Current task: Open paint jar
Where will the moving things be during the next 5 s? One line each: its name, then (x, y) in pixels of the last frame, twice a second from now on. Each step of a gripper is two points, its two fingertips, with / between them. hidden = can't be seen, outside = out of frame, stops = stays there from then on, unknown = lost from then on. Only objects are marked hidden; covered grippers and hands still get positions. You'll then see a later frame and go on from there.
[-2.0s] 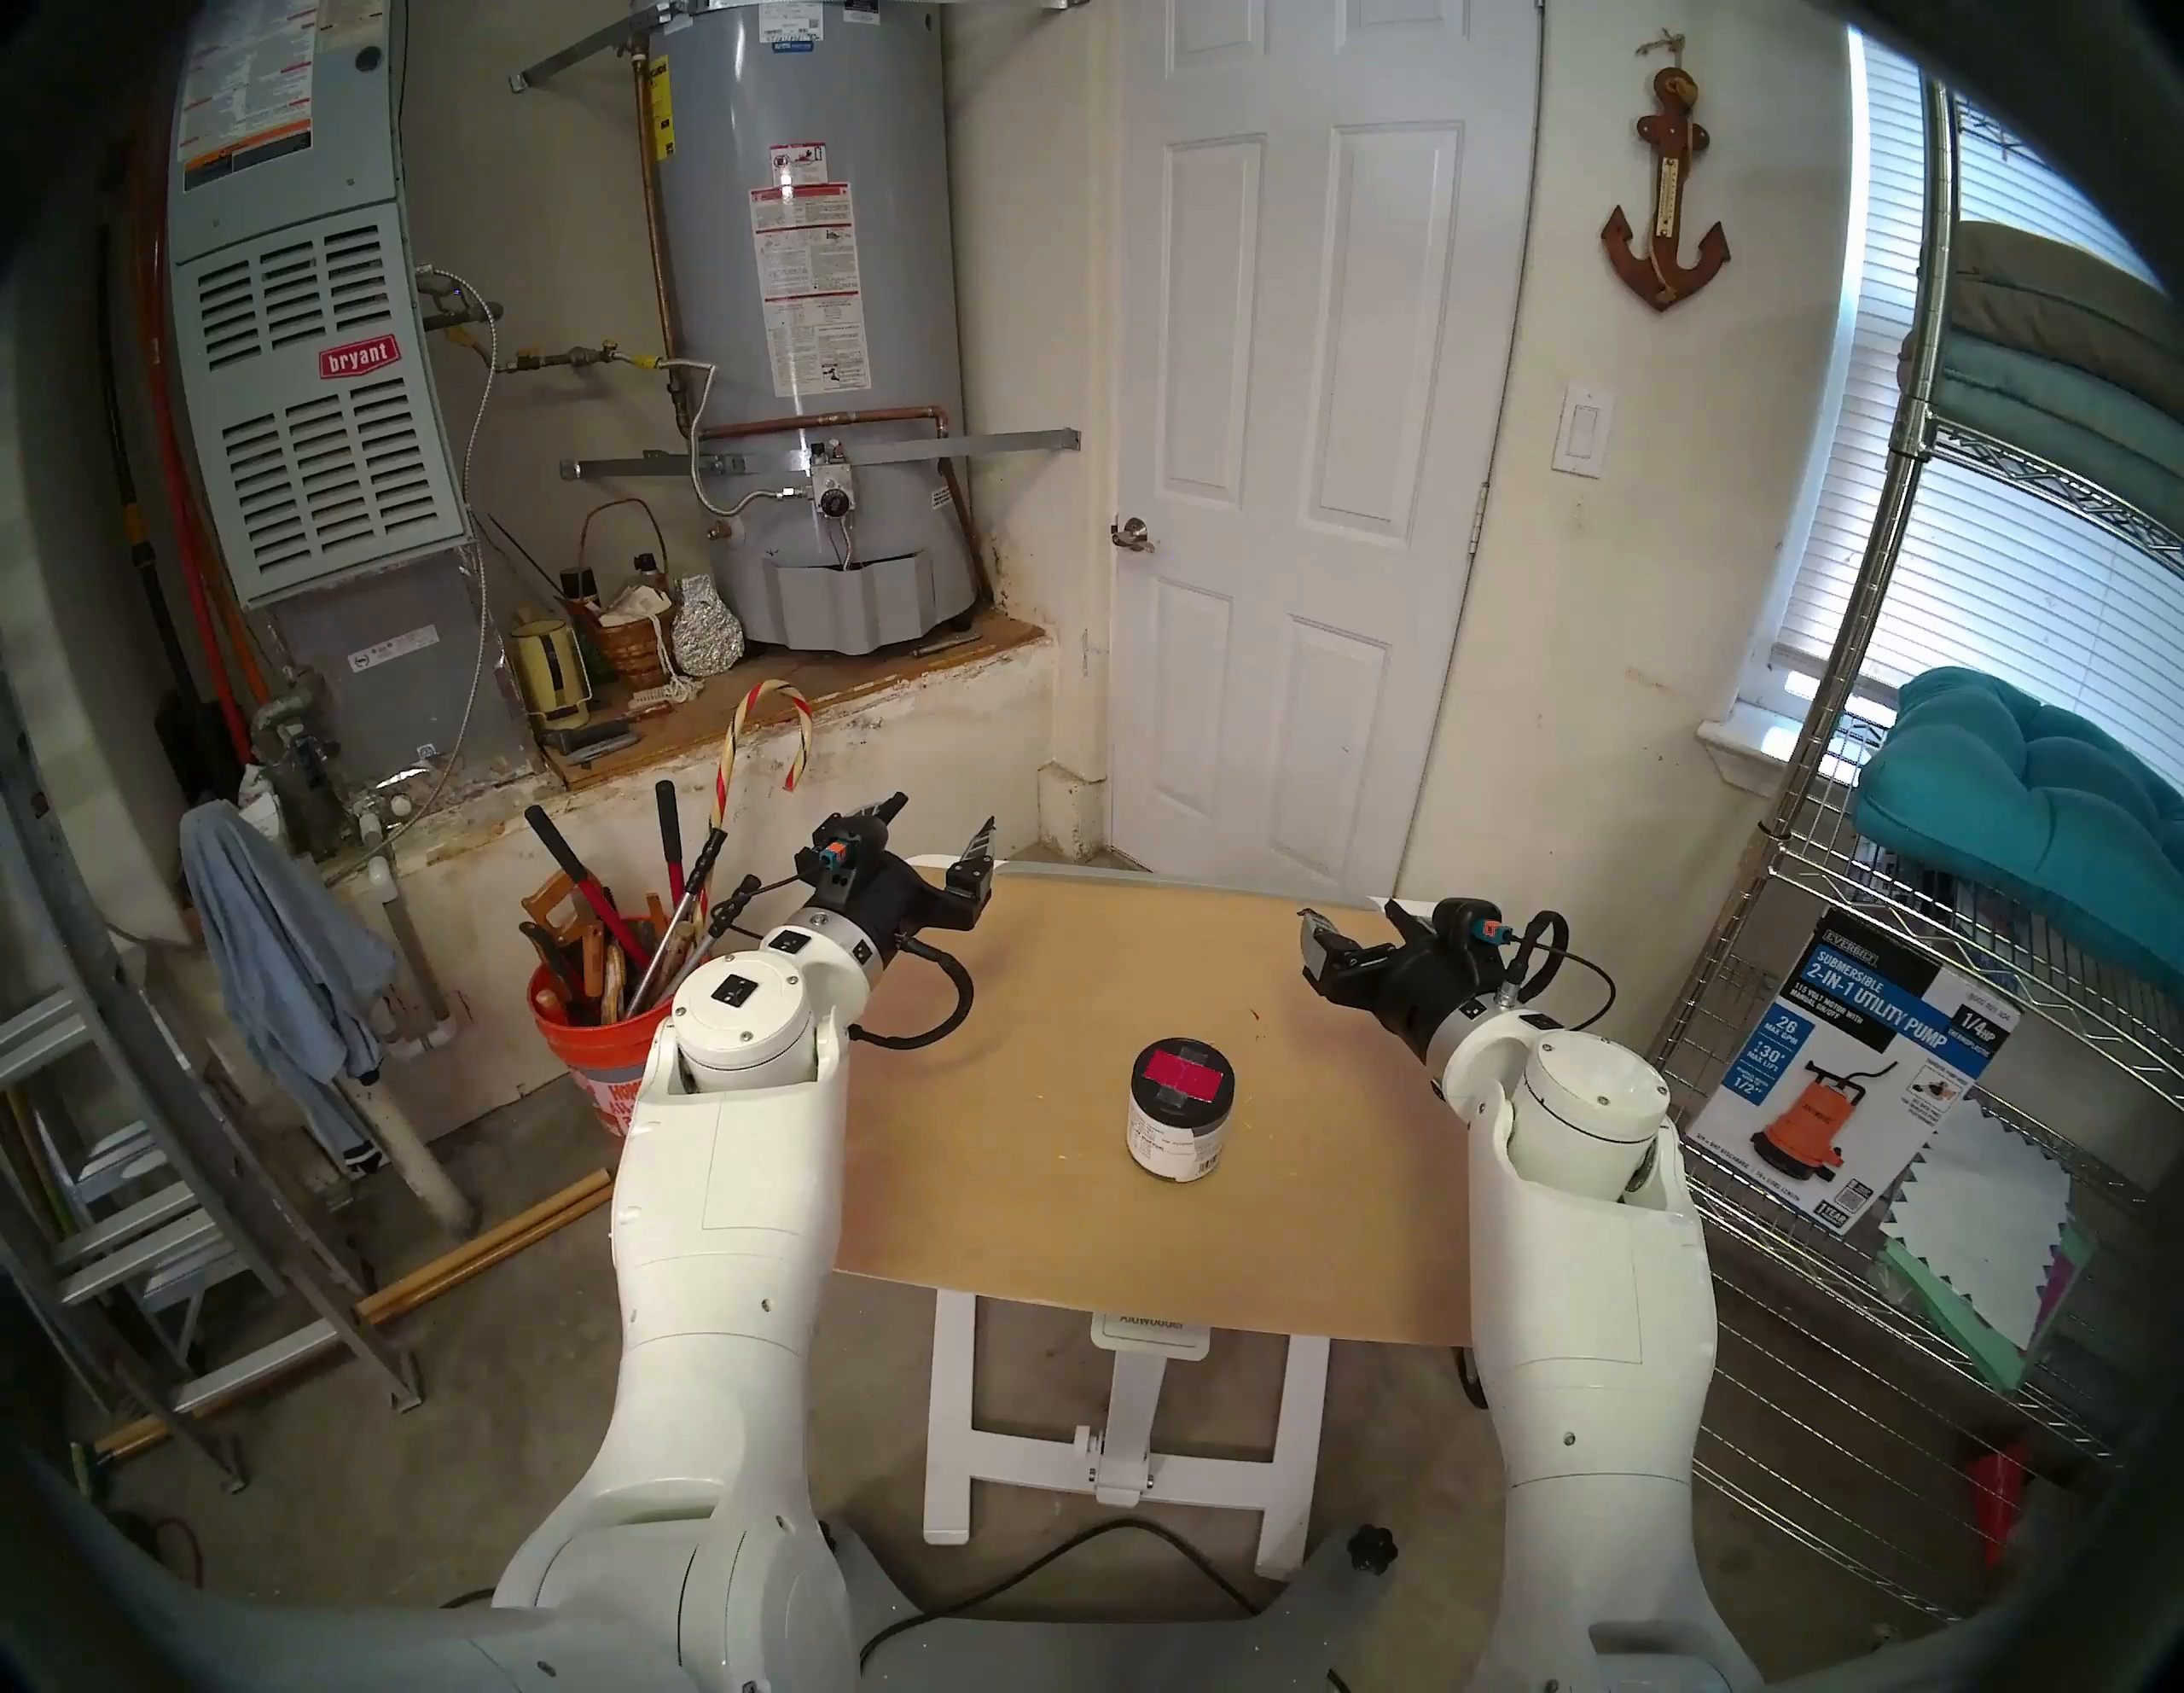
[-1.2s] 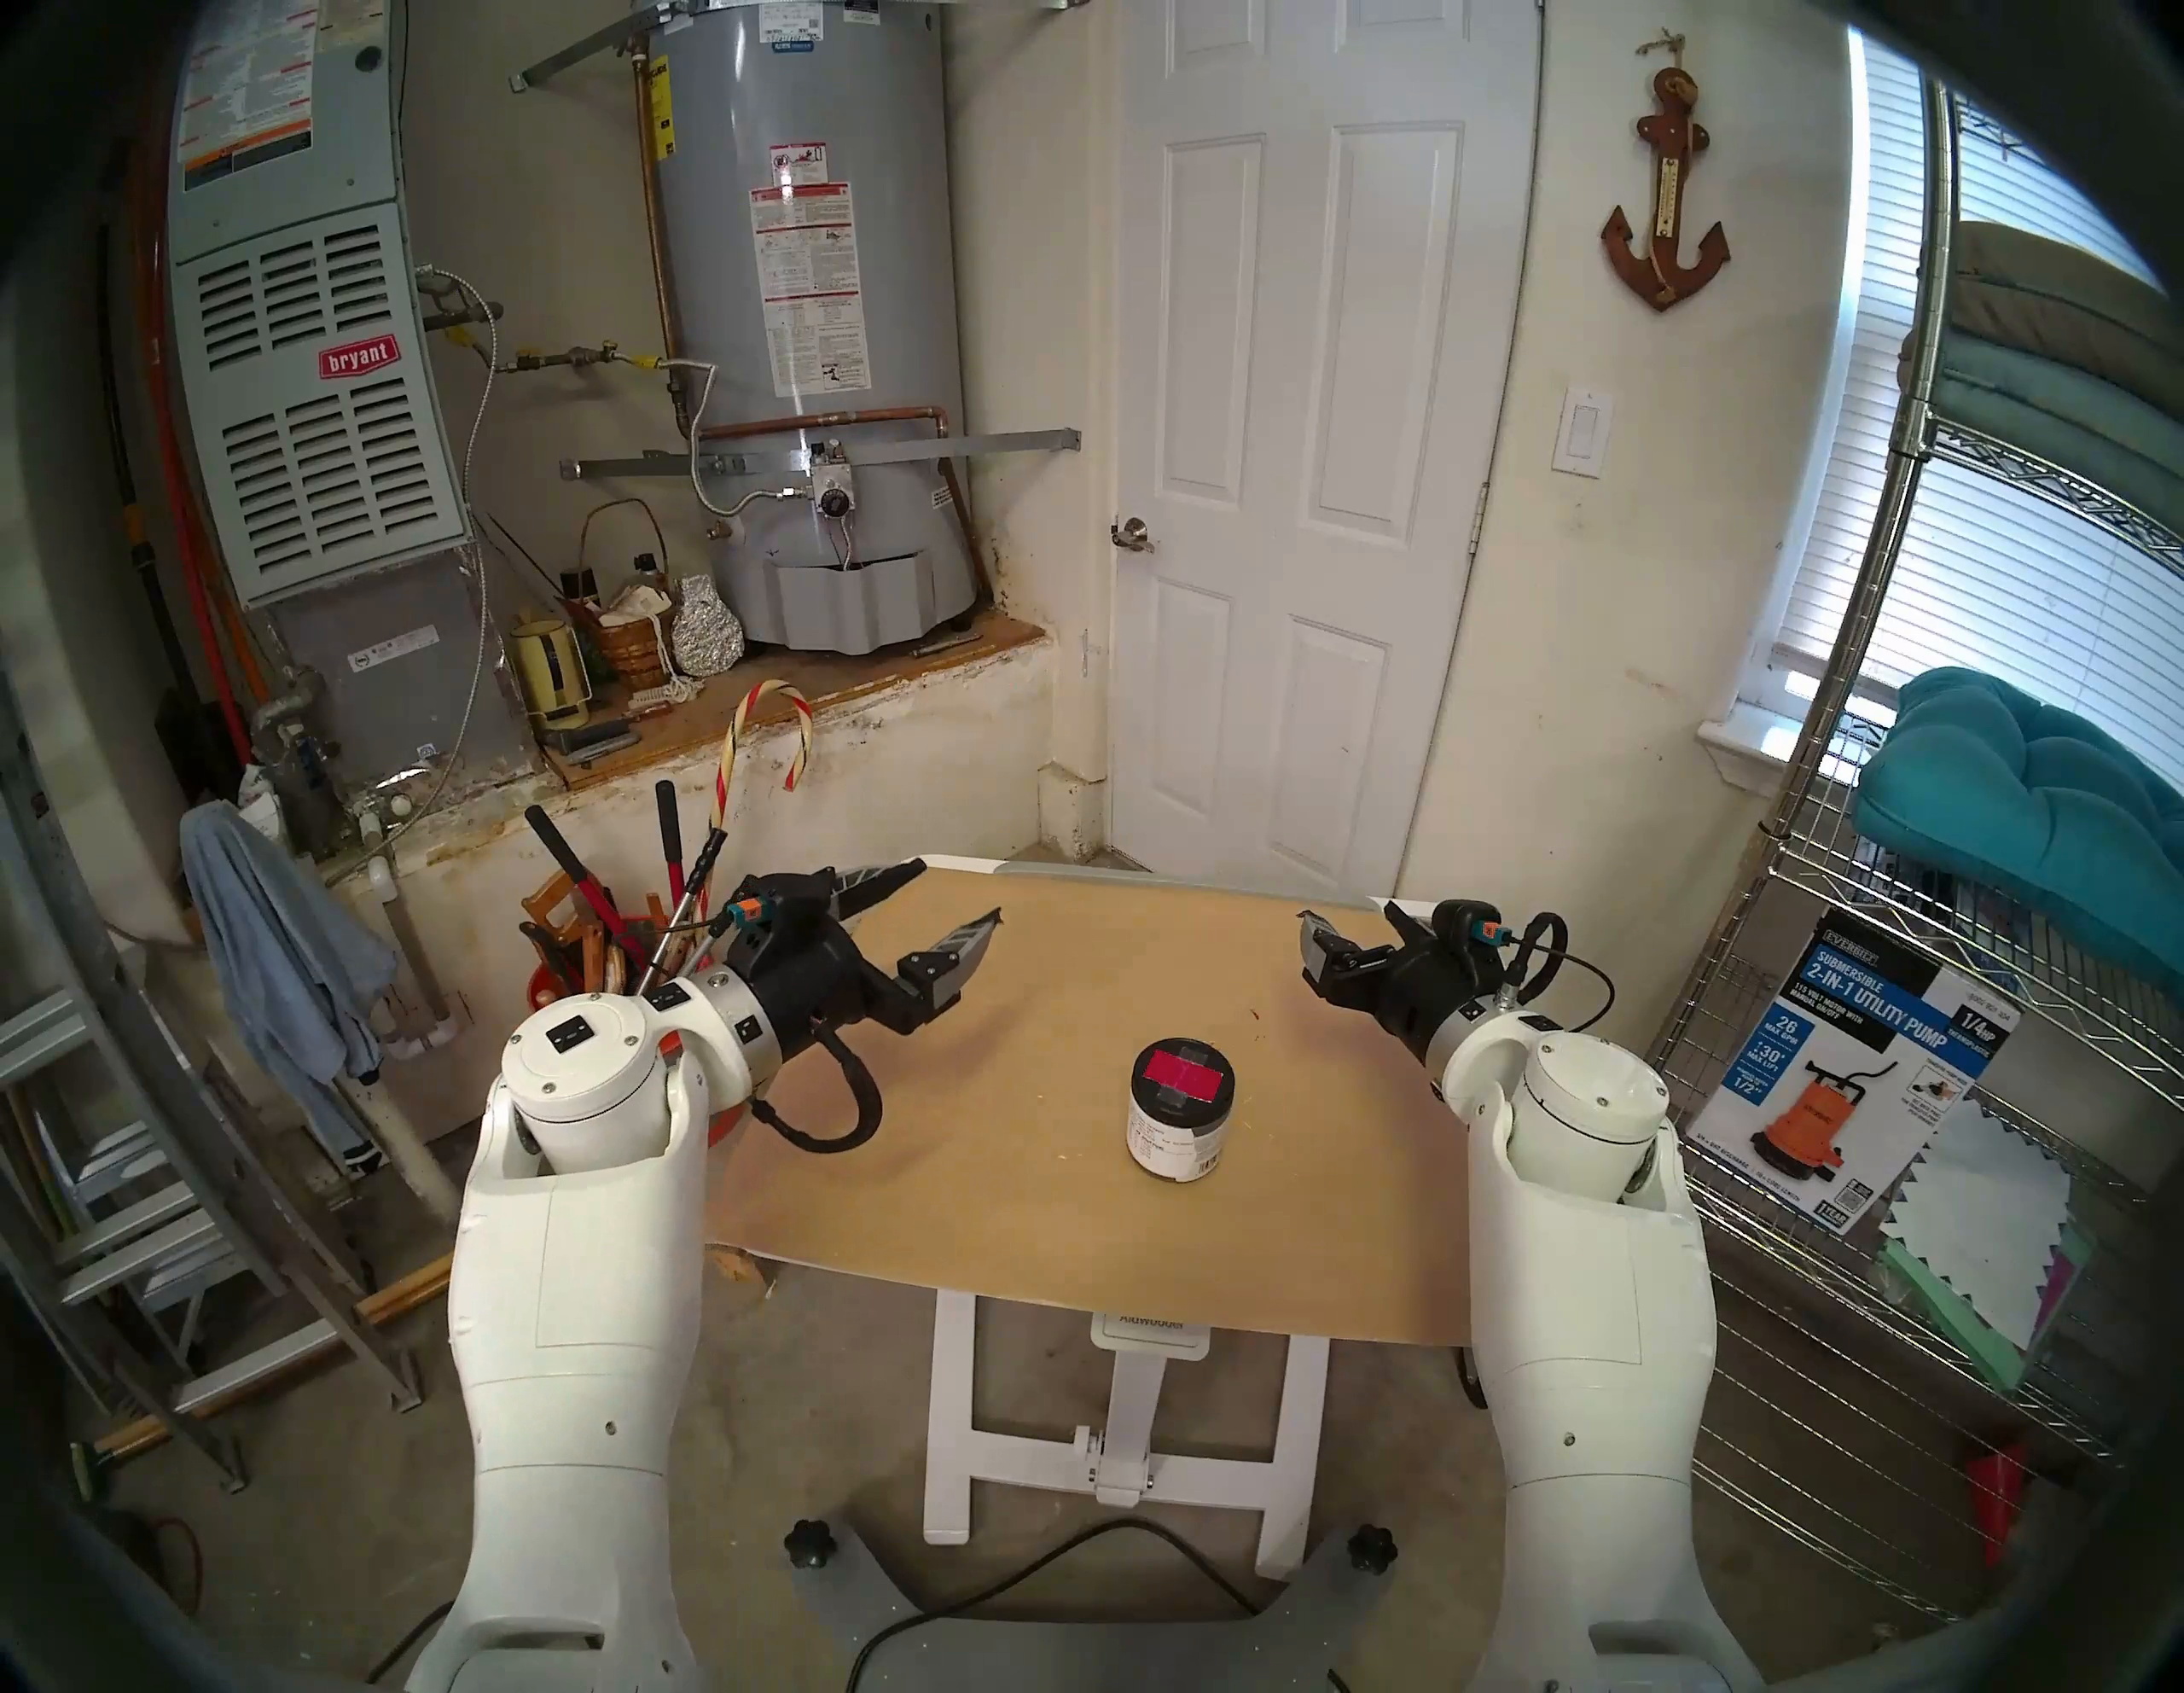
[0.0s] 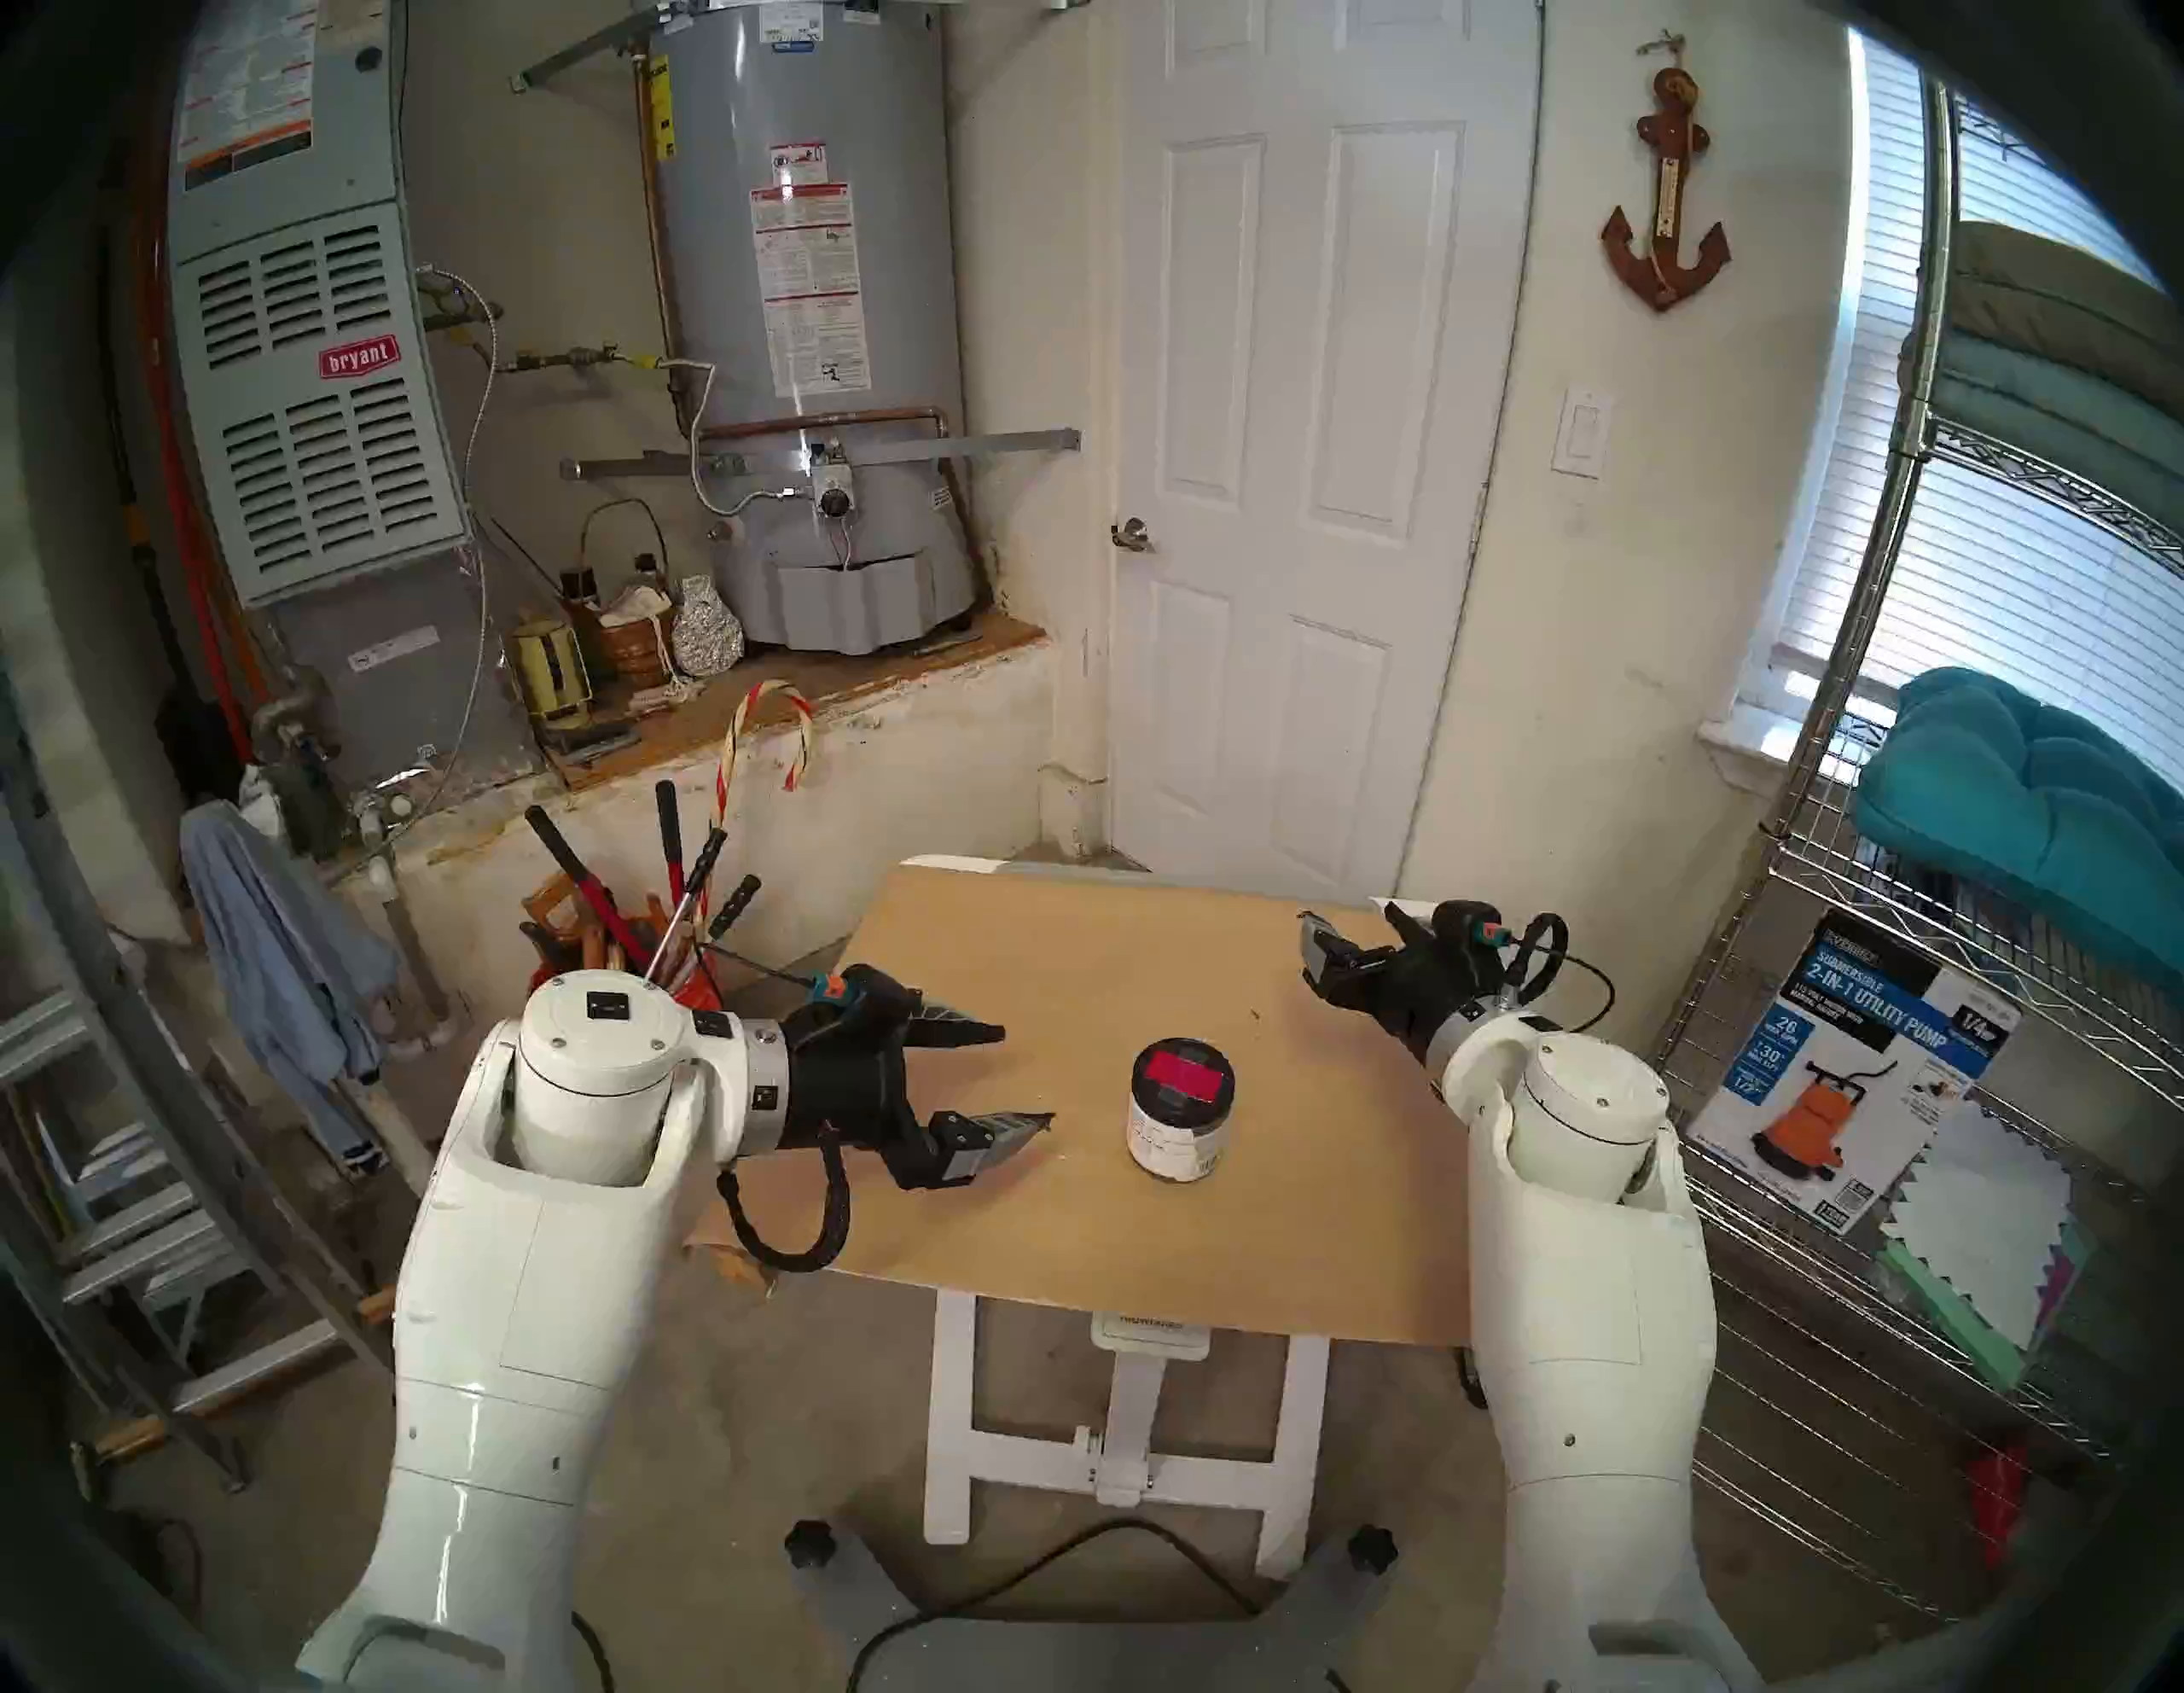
robot's left gripper: (998, 1036)/(1044, 1115) (1042, 1056)/(1078, 1143) (1091, 1055)/(1120, 1143) (1119, 1059)/(1145, 1145) (1154, 1062)/(1176, 1149) (1163, 1056)/(1189, 1139) (1176, 1055)/(1202, 1137) (1162, 1067)/(1184, 1149) stops

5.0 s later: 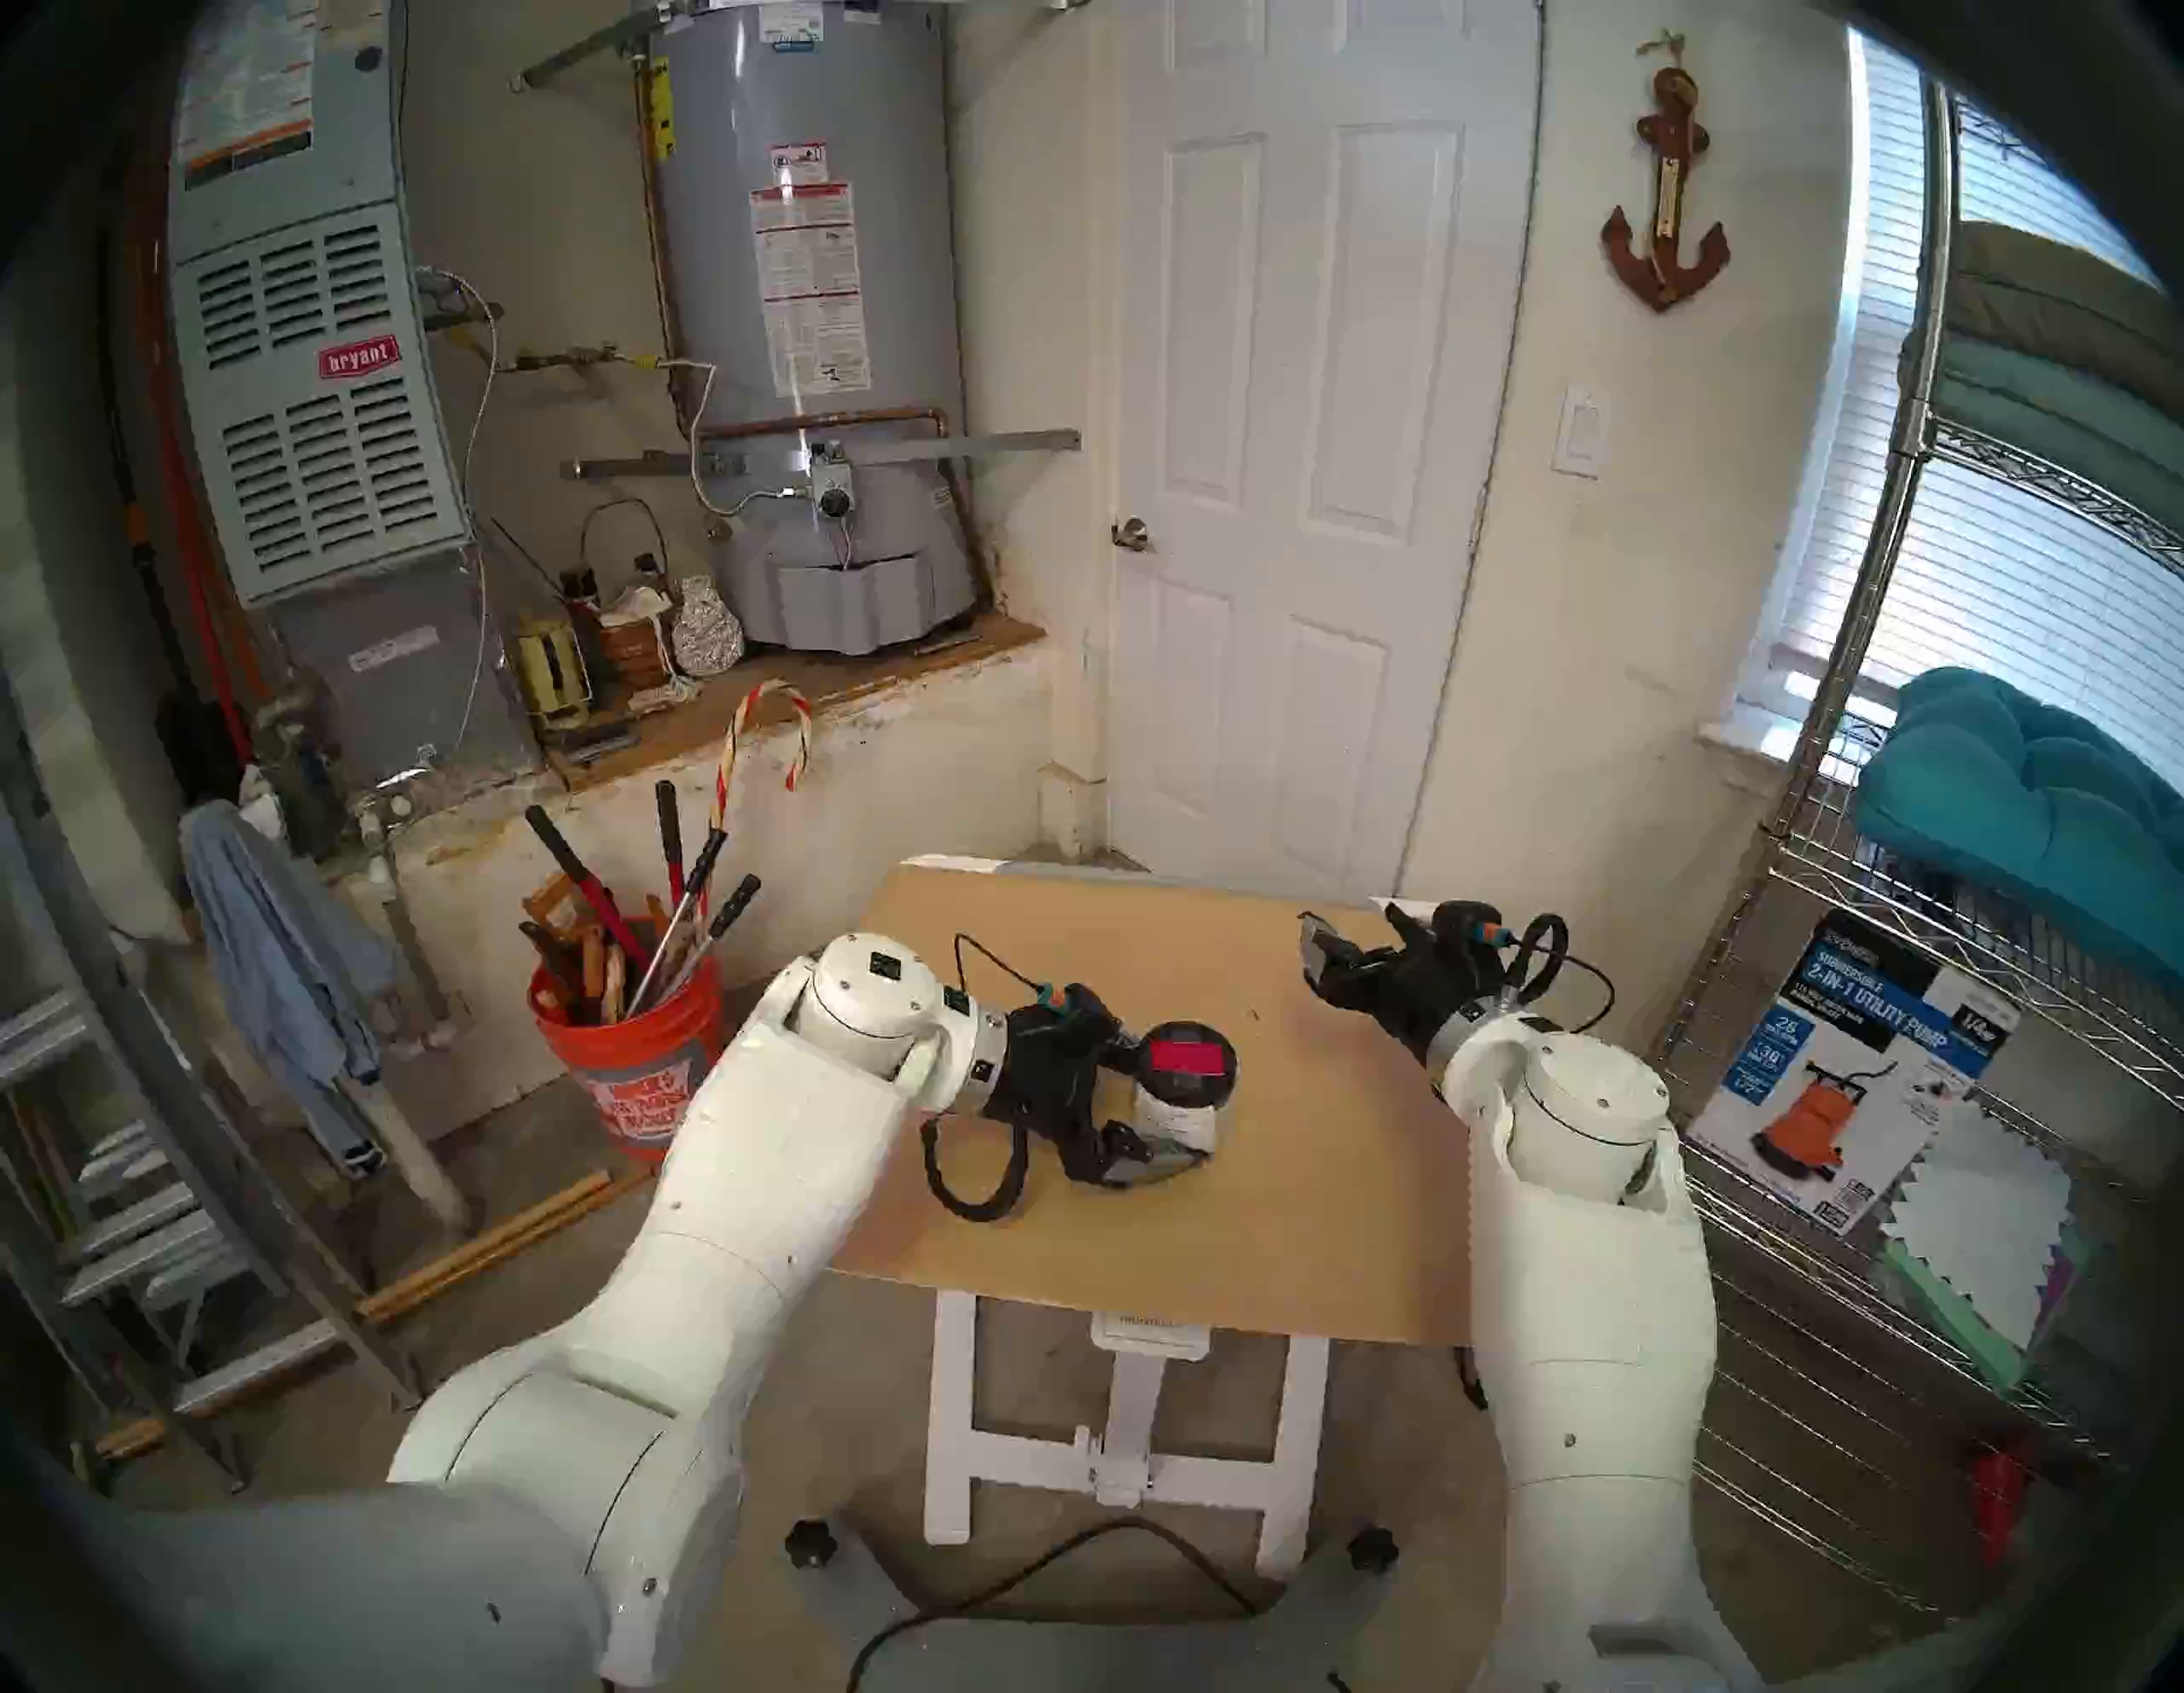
white paint jar with black lid: (1181, 1092) (1178, 1081) (1160, 1071) (1133, 1062) (1121, 1054) stops
robot's left gripper: (1173, 1074)/(1196, 1152) (1173, 1072)/(1192, 1136) (1158, 1067)/(1175, 1119) (1124, 1063)/(1139, 1111) (1116, 1053)/(1132, 1100) stops
robot's right gripper: (1385, 912)/(1304, 913) (1385, 912)/(1304, 913) (1385, 912)/(1304, 913) (1385, 912)/(1304, 913) (1336, 917)/(1259, 931) (1270, 935)/(1199, 966) (1218, 956)/(1149, 1001) (1187, 965)/(1121, 1015) (1170, 978)/(1101, 1035) (1163, 985)/(1092, 1039) (1158, 991)/(1087, 1041)

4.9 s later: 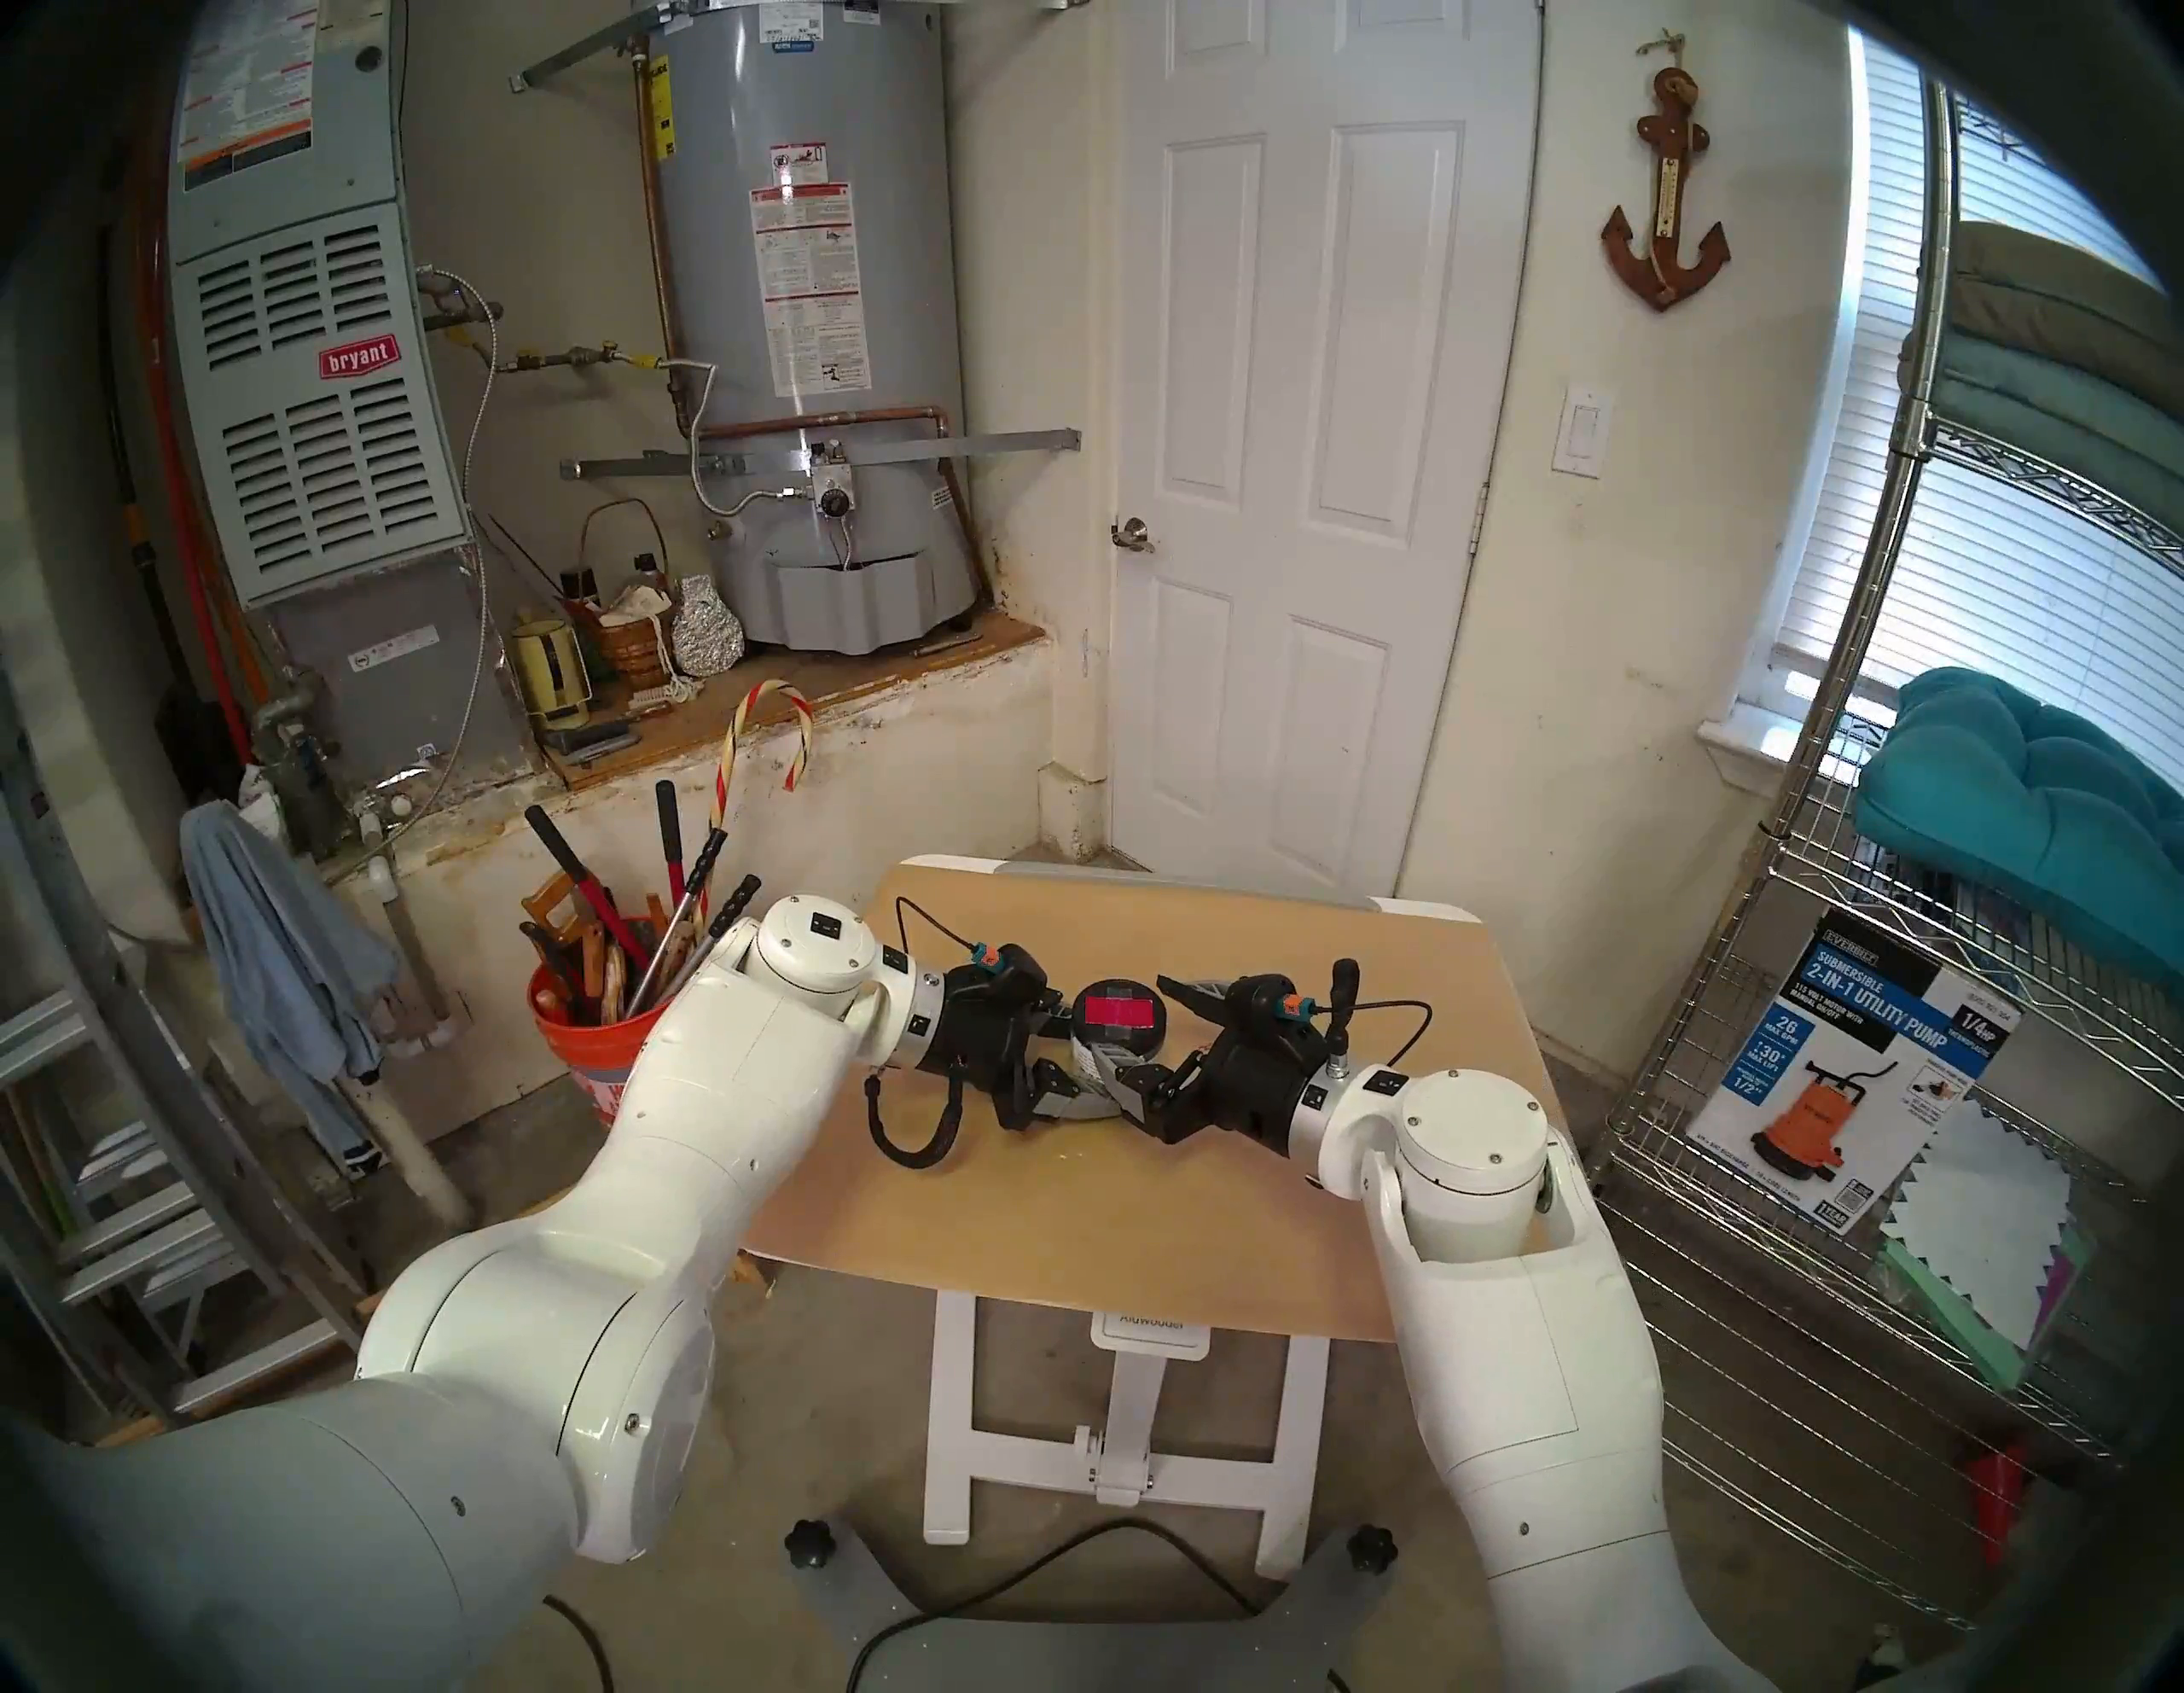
robot's right gripper: (1160, 988)/(1089, 1038) (1153, 990)/(1081, 1038) (1144, 991)/(1070, 1036) (1146, 998)/(1072, 1041) (1142, 1000)/(1070, 1041) (1143, 998)/(1070, 1038) (1132, 1002)/(1080, 1033) (1120, 997)/(1082, 1032) (1107, 999)/(1081, 1035) (1097, 1005)/(1079, 1045) (1094, 1011)/(1081, 1052)

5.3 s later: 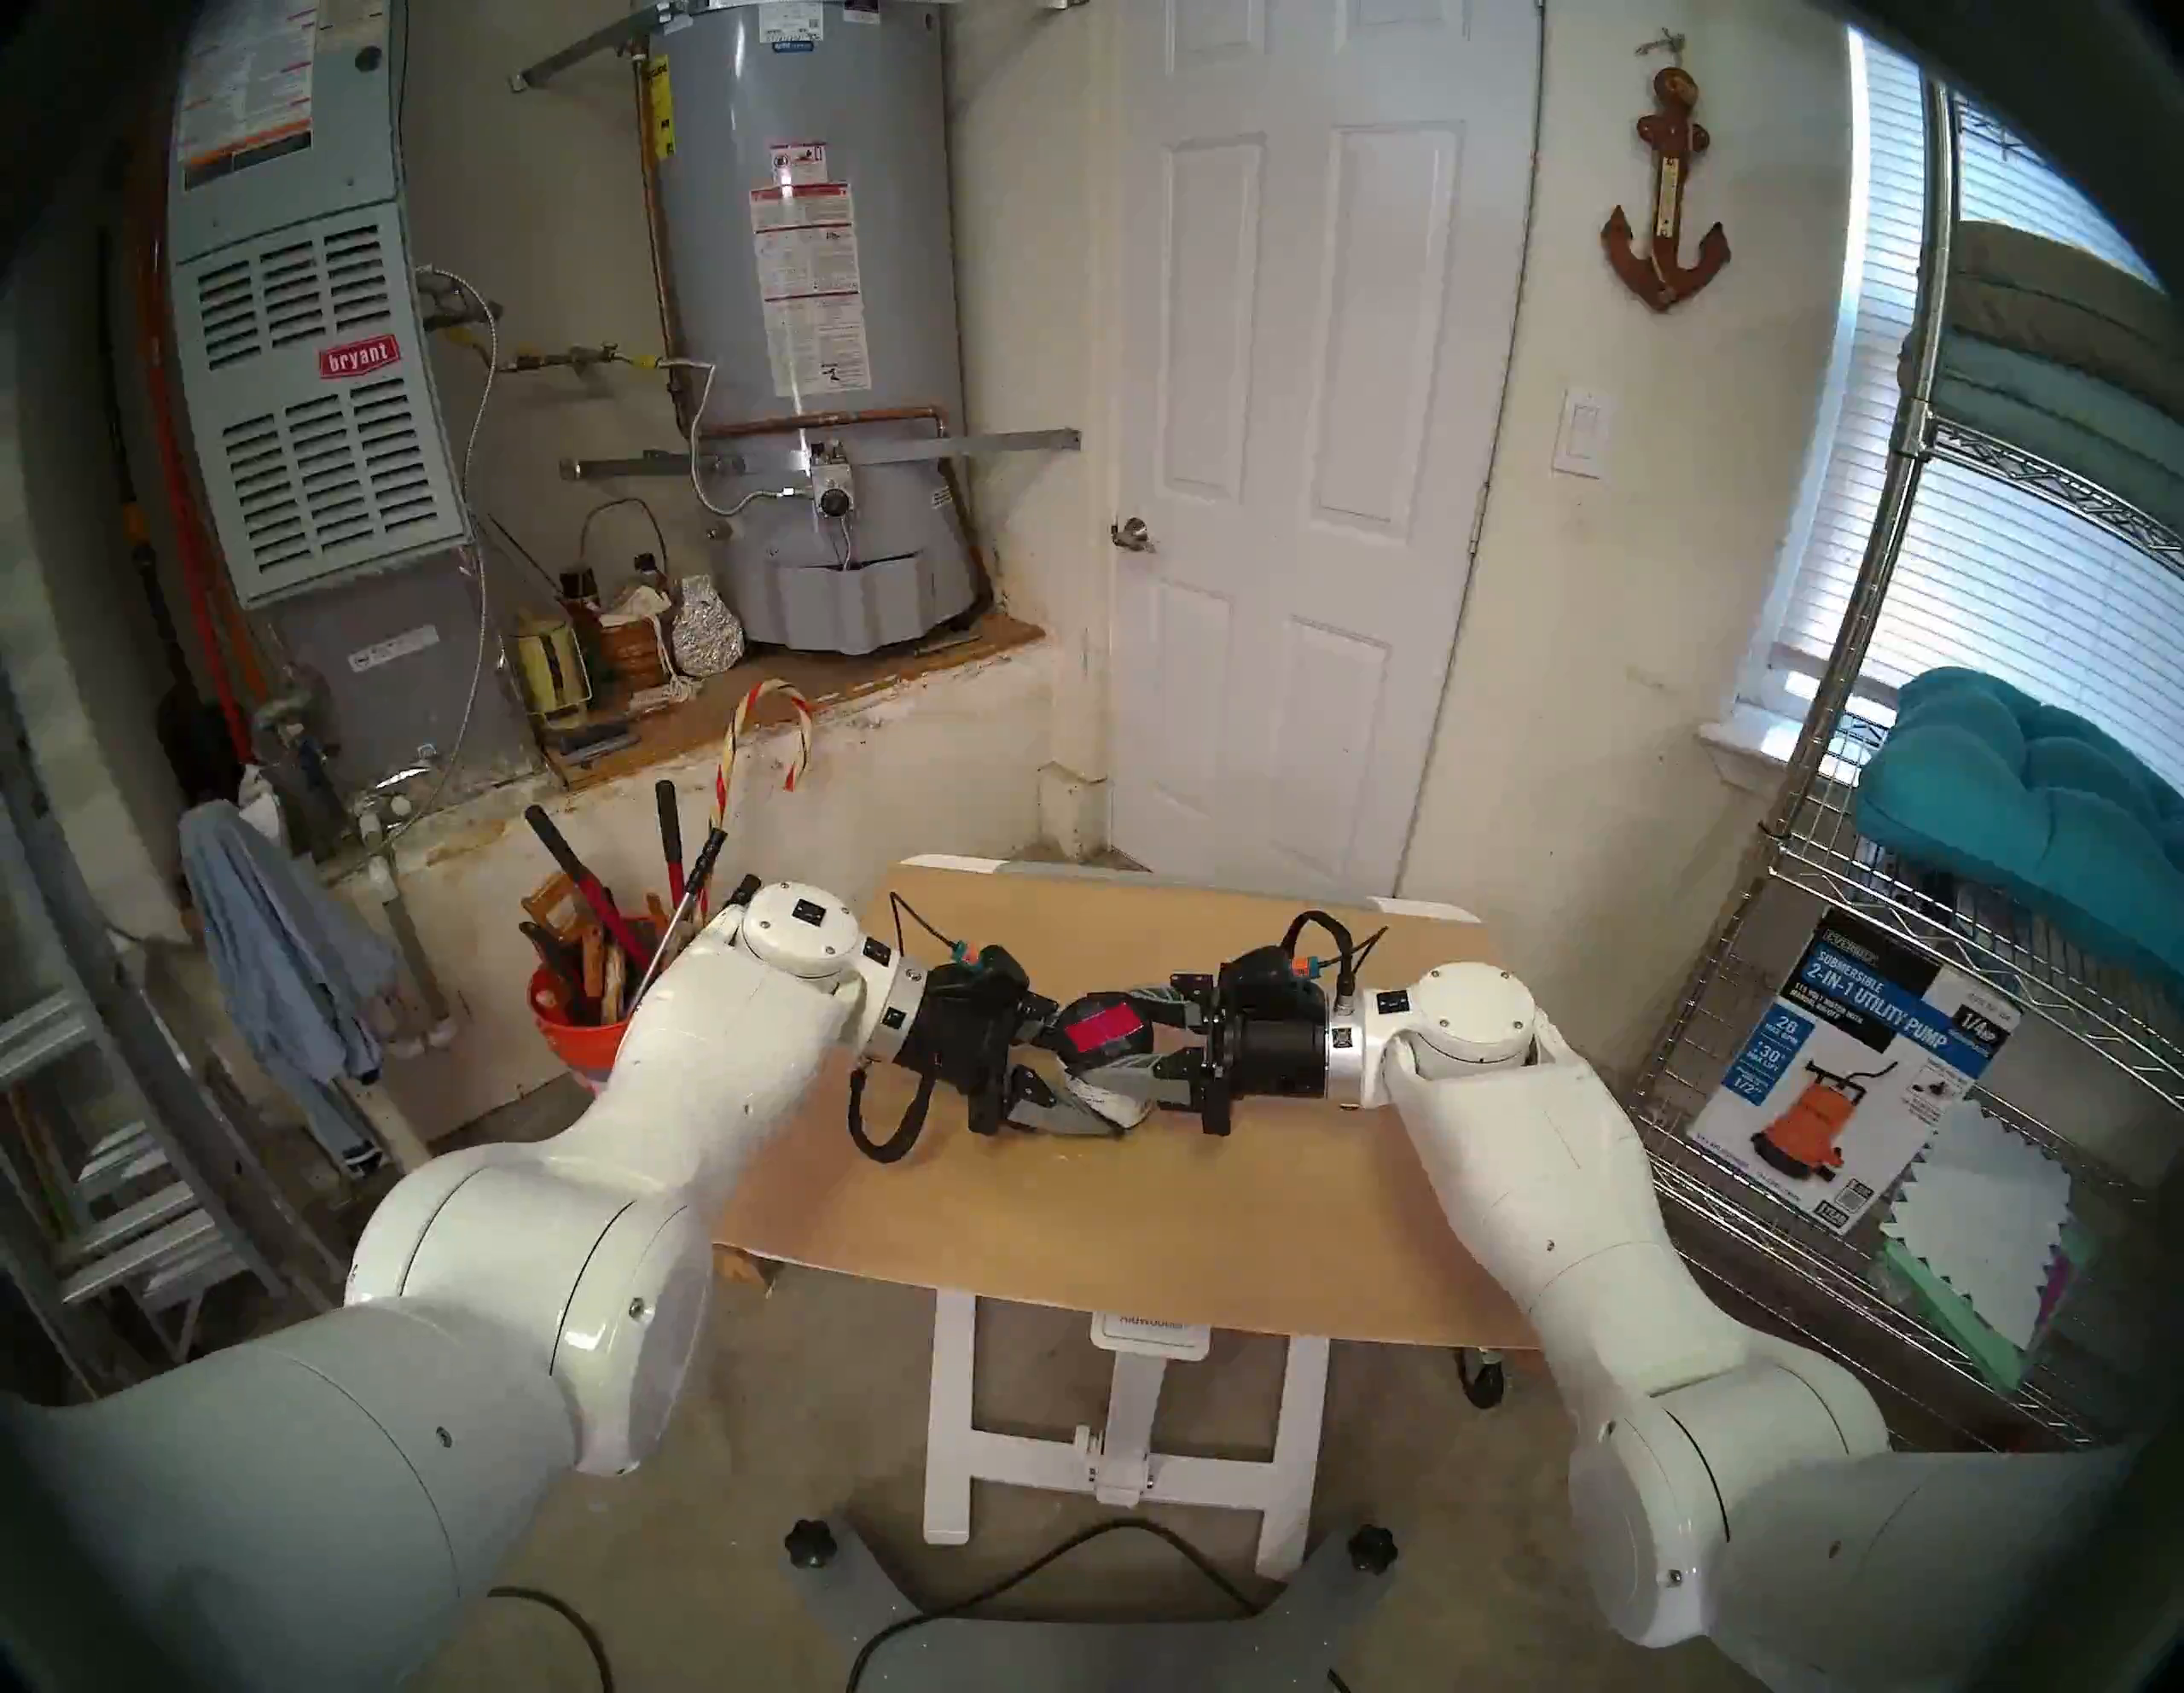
white paint jar with black lid: (1106, 1055) (1104, 1042) (1103, 1030) (1119, 1011) stops
robot's left gripper: (1108, 1062)/(1110, 1109) (1103, 1064)/(1104, 1110) (1097, 1037)/(1104, 1083) (1117, 1008)/(1132, 1050) stops
robot's right gripper: (1093, 1012)/(1082, 1057) (1090, 985)/(1072, 1064) (1155, 899)/(1112, 950) (1182, 886)/(1120, 920) (1180, 911)/(1111, 944) (1178, 943)/(1100, 972) (1172, 972)/(1091, 998) (1164, 980)/(1083, 1004) (1160, 987)/(1080, 1010) stops

